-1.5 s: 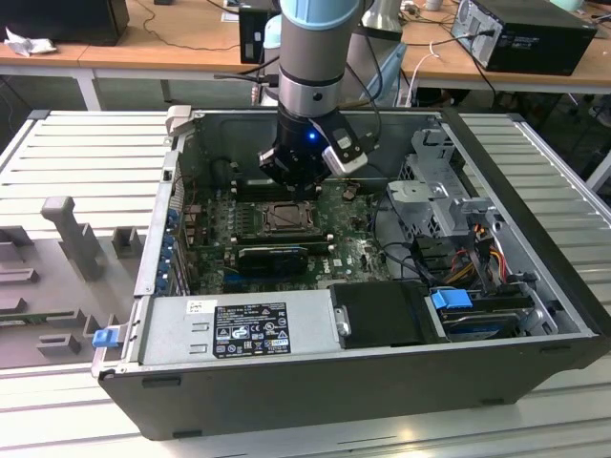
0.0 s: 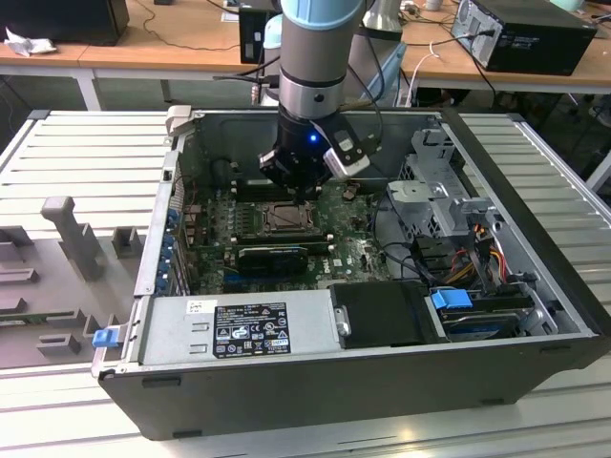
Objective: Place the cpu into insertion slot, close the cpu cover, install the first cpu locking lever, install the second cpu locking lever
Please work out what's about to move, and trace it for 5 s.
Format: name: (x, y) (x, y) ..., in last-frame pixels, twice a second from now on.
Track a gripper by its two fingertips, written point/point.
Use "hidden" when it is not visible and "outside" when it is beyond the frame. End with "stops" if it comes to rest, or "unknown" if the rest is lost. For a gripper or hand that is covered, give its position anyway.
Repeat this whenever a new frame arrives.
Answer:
gripper: (298, 204)/(298, 204) (299, 209)/(299, 209) (299, 217)/(298, 217) (297, 226)/(297, 226) (286, 228)/(285, 228) (279, 226)/(279, 226) (274, 228)/(274, 228) (272, 233)/(272, 233) (267, 234)/(267, 234) (264, 235)/(263, 235) (261, 233)/(261, 233)

